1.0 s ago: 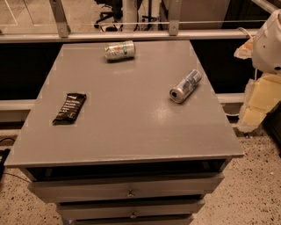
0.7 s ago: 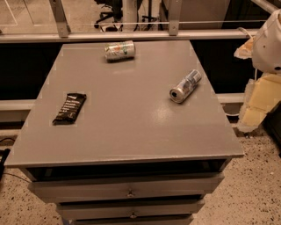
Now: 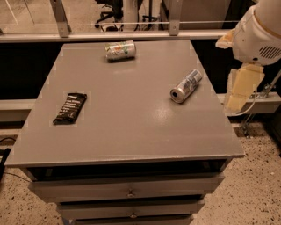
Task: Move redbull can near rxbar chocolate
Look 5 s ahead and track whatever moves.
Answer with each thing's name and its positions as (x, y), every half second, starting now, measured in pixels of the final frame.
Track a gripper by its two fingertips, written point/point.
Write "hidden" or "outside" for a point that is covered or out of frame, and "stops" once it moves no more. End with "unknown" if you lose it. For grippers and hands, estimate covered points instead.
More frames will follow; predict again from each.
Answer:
silver and blue Red Bull can: (186, 86) (186, 86) (186, 86) (186, 86) (184, 85) (180, 84) (177, 82) (175, 78) (173, 75) (147, 66) (113, 53)
robot gripper: (216, 45)/(230, 114) (199, 45)/(218, 106) (184, 51)/(210, 105) (175, 58)/(206, 104) (171, 64)/(198, 101) (170, 70)/(189, 97) (169, 76)/(179, 93) (166, 71)/(176, 90) (163, 67)/(173, 87) (137, 57)/(147, 80) (104, 44)/(114, 69)

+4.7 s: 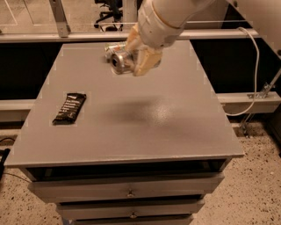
silver and blue Red Bull can: (135, 61) (102, 50) (77, 49) (67, 59) (66, 67) (70, 73) (77, 76) (84, 80) (90, 80) (93, 79) (93, 79)
robot gripper: (125, 52)/(136, 75) (93, 40)/(103, 65) (70, 38)/(76, 65) (63, 47)/(64, 71) (63, 55)/(61, 78) (69, 61)/(65, 83) (76, 65)/(71, 85) (83, 69)/(77, 88) (89, 69)/(80, 91) (96, 64)/(83, 99) (114, 61)/(101, 107)

